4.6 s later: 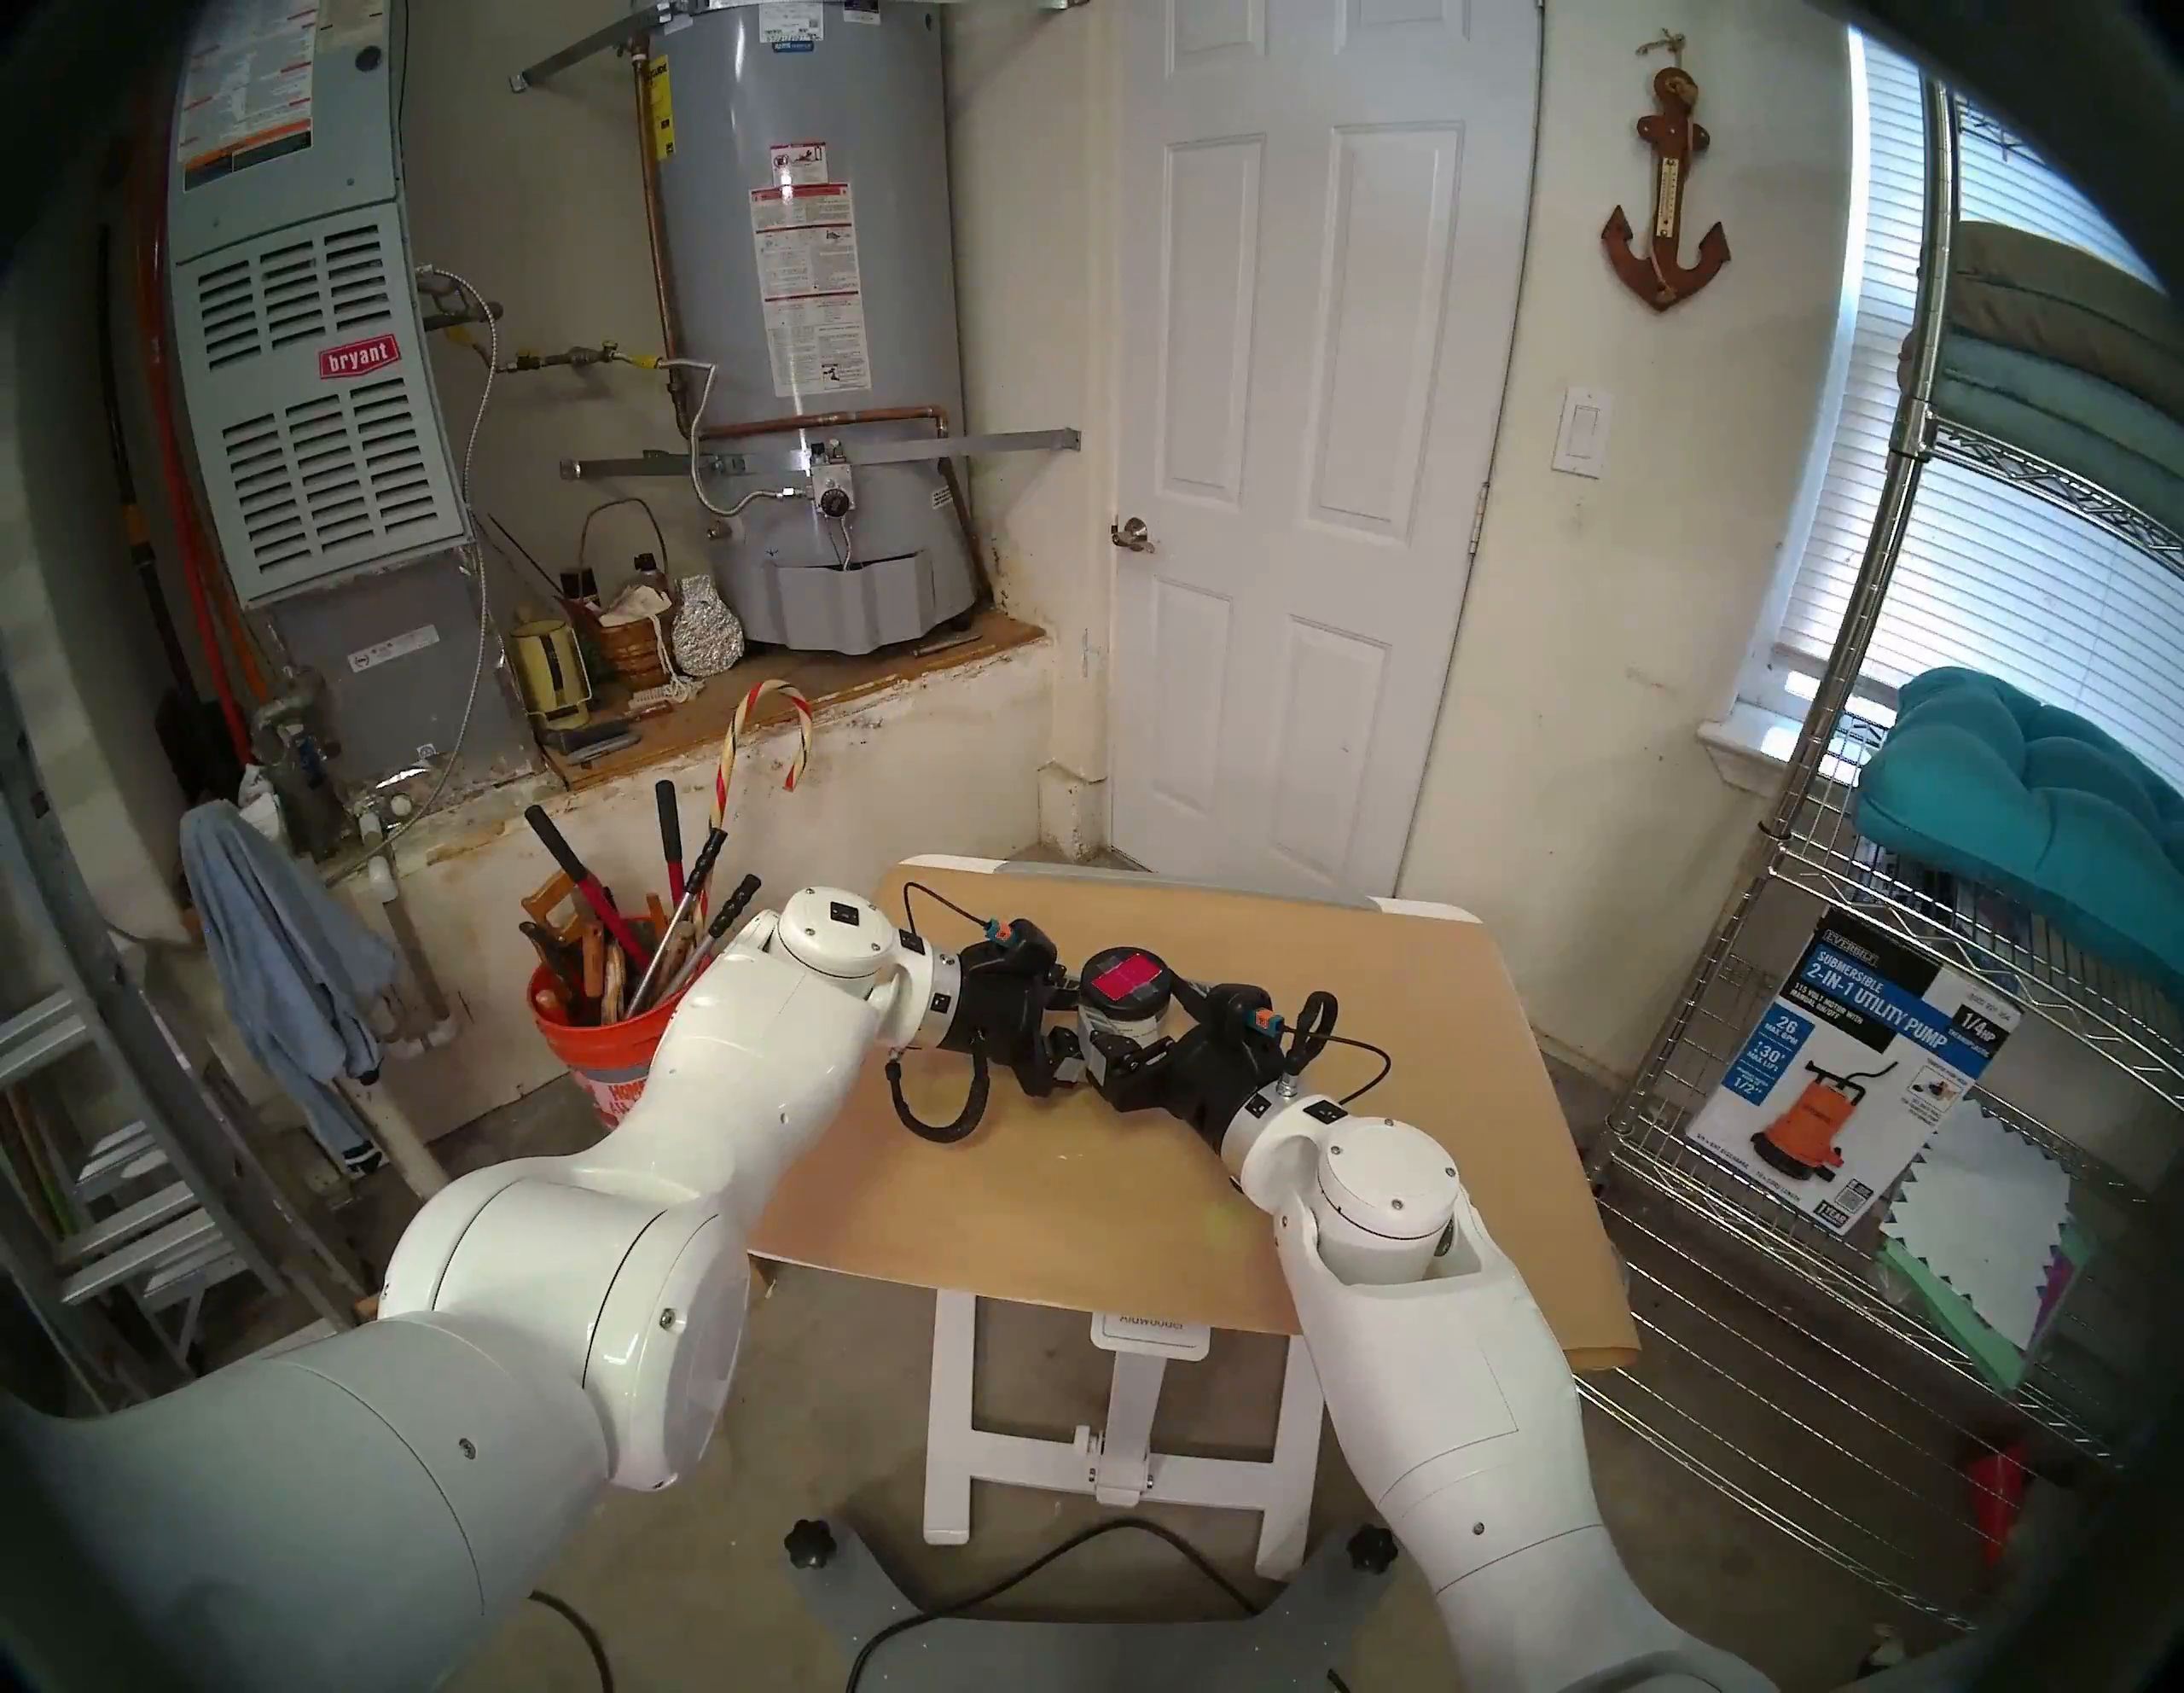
robot's right gripper: (1156, 977)/(1076, 1001) (1143, 980)/(1090, 996) (1132, 983)/(1093, 1001) (1121, 987)/(1088, 1013) (1116, 990)/(1092, 1018) (1109, 988)/(1091, 1015) (1109, 989)/(1087, 1027) (1147, 946)/(1094, 994) (1137, 949)/(1068, 991) (1142, 960)/(1060, 1004) (1165, 960)/(1077, 995)

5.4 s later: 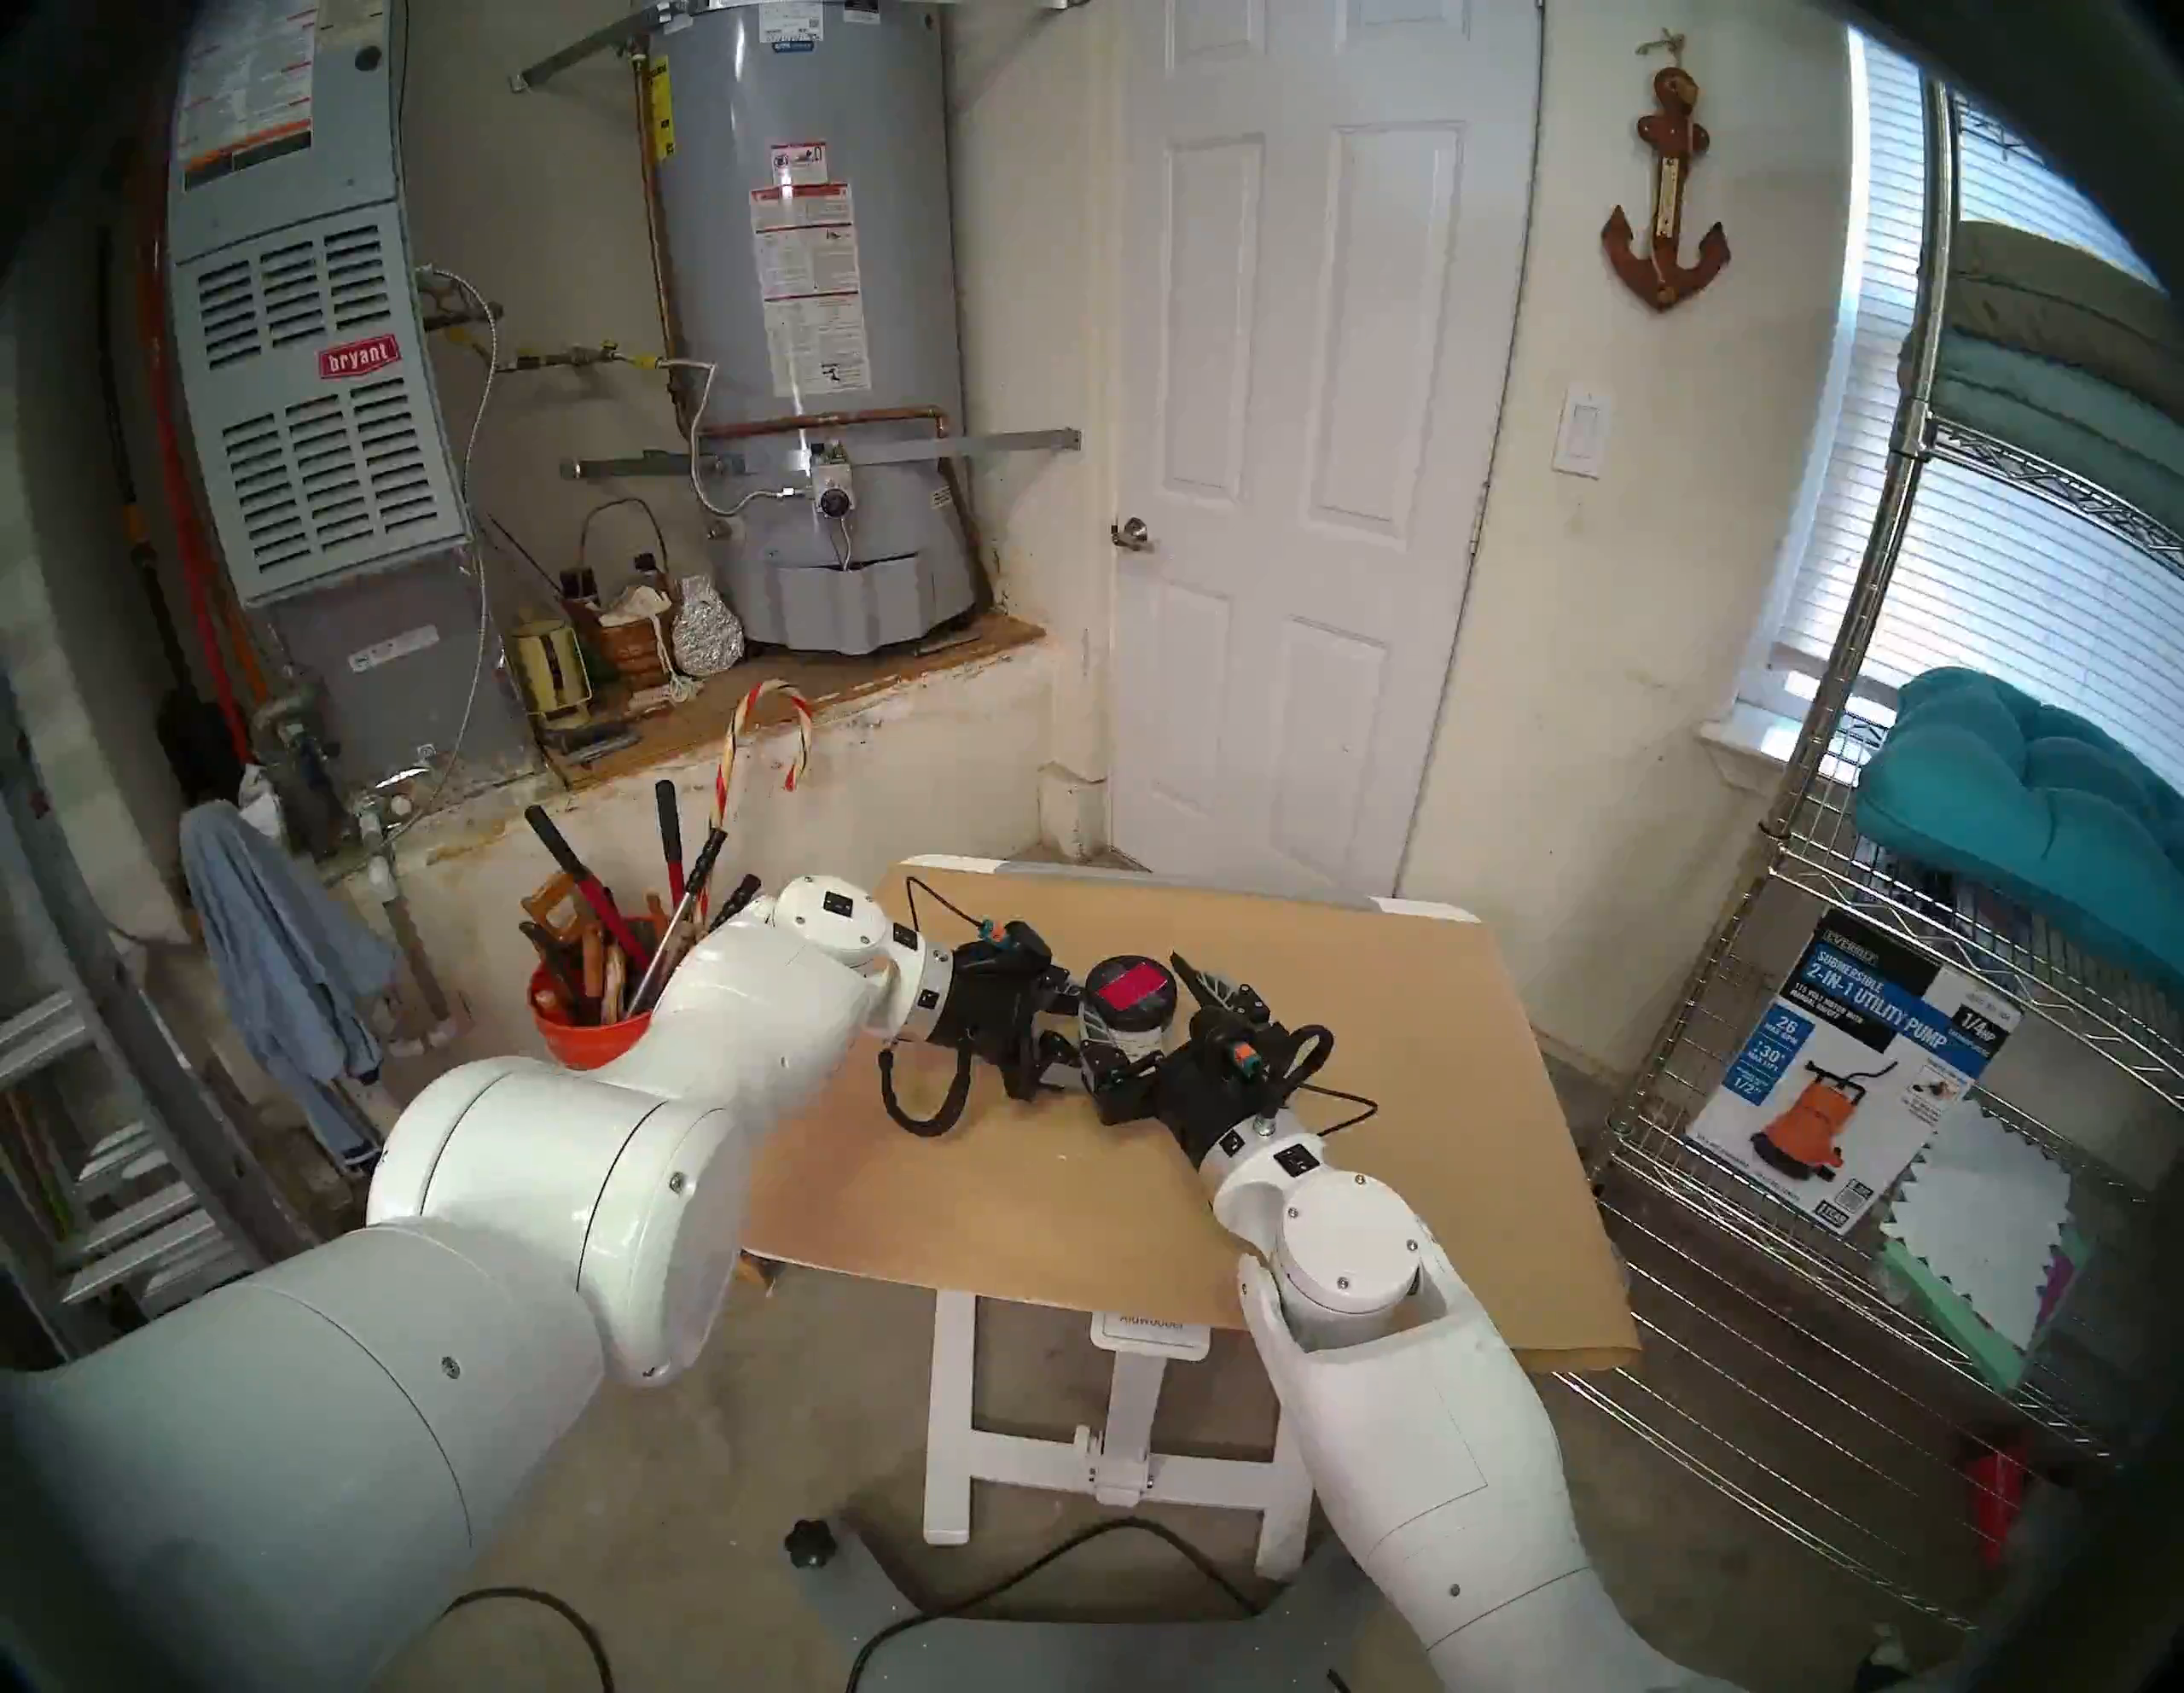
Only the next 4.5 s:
robot's right gripper: (1169, 964)/(1081, 994) (1156, 969)/(1070, 999) (1154, 961)/(1069, 991) (1137, 963)/(1079, 984) stops

